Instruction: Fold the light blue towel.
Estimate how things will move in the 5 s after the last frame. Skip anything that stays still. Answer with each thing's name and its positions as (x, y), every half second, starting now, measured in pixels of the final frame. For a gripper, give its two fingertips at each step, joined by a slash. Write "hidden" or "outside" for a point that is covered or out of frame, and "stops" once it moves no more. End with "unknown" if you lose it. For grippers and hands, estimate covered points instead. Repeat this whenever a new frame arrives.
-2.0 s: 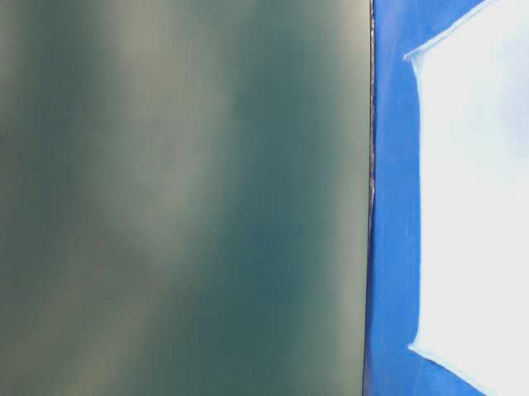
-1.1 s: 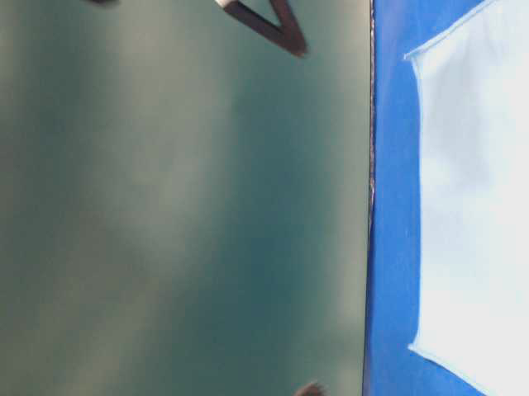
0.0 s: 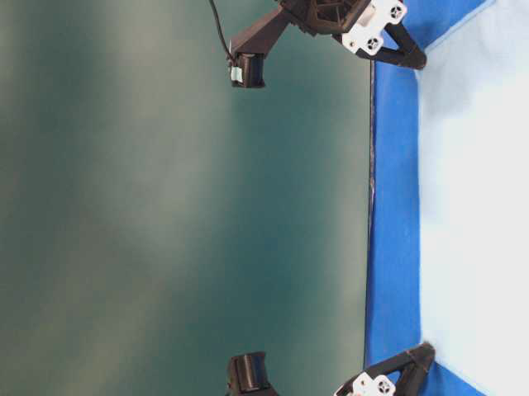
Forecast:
light blue towel: (478, 200) (475, 199) (460, 196) (480, 198) (494, 196) (503, 197) (506, 198) stops
left gripper: (427, 344)/(432, 350) (415, 344)/(421, 350) (376, 337)/(383, 343) (434, 371)/(440, 378) outside outside outside outside (449, 380)/(470, 392) (462, 370)/(495, 380) (484, 371)/(503, 380)
right gripper: (421, 67)/(425, 62) (419, 60)/(423, 55) (380, 57)/(385, 52) (422, 36)/(428, 30) outside outside outside (461, 2)/(479, 0) (451, 16)/(472, 7) (477, 19)/(504, 15) (497, 23)/(512, 18)

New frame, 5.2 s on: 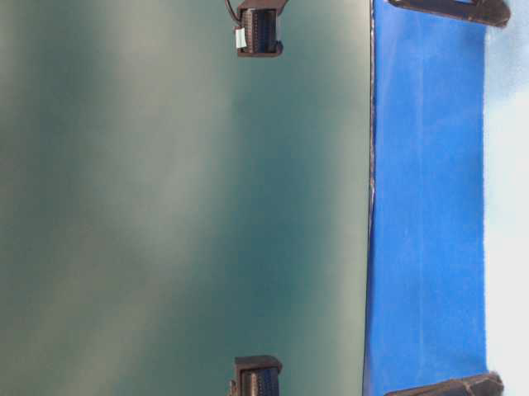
light blue towel: (507, 198) (502, 198) (434, 198) (363, 208) (376, 235) (396, 217) (401, 187) (409, 40) (445, 81) (463, 161) (467, 163)
left gripper: (494, 375)/(501, 384) (481, 380)/(486, 389) (327, 386)/(332, 394) (257, 384)/(264, 388) (283, 357)/(292, 367) (288, 219)/(300, 231) (296, 169)/(311, 180) (314, 4)/(330, 4) (420, 20)/(433, 31) (473, 175)/(488, 188) (473, 177)/(488, 191)
right gripper: (503, 25)/(508, 17) (483, 23)/(489, 16) (346, 22)/(352, 15) (265, 33)/(271, 28) (271, 100)/(277, 94) (270, 192)/(274, 187) (273, 178)/(277, 173) (275, 75)/(280, 70) (291, 113)/(296, 108) (321, 186)/(326, 181) (330, 190)/(334, 185)

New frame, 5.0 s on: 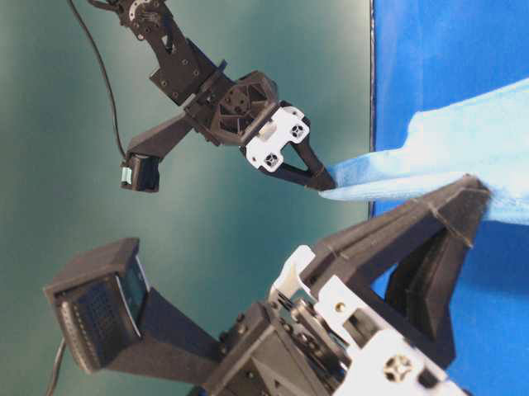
light blue towel: (467, 163) (473, 194) (471, 194) (471, 194) (471, 194) (471, 194) (471, 194) (470, 193) (469, 192) (459, 192) (451, 191)
left gripper: (473, 177)/(488, 191) (424, 183)/(491, 200) (324, 263)/(356, 279) (277, 343)/(300, 357) (274, 372)/(296, 387) (298, 331)/(315, 343) (344, 253)/(350, 259) (375, 249)/(381, 255) (406, 245)/(412, 250) (393, 242)/(398, 247) (378, 243)/(384, 249)
right gripper: (330, 190)/(335, 186) (331, 194)/(336, 189) (324, 162)/(331, 157) (304, 78)/(312, 74) (294, 42)/(304, 36) (317, 72)/(326, 67) (354, 121)/(360, 116) (381, 132)/(386, 127) (408, 143)/(412, 138) (392, 141)/(396, 136) (374, 132)/(379, 128)

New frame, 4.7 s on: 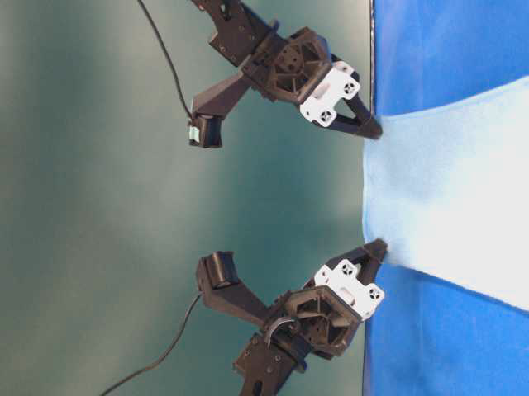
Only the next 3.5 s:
light blue towel: (452, 191) (450, 190) (467, 190) (491, 190) (496, 190) stops
left gripper: (379, 241)/(385, 246) (377, 245)/(383, 251) (434, 268)/(442, 277) (501, 279)/(510, 288) (492, 282)/(518, 294) (422, 312)/(454, 325) (280, 394)/(296, 394) outside
right gripper: (377, 138)/(381, 133) (372, 129)/(377, 124) (409, 114)/(414, 108) (475, 101)/(481, 92) (481, 107)/(501, 99) (407, 96)/(431, 87) (266, 28)/(279, 15) outside

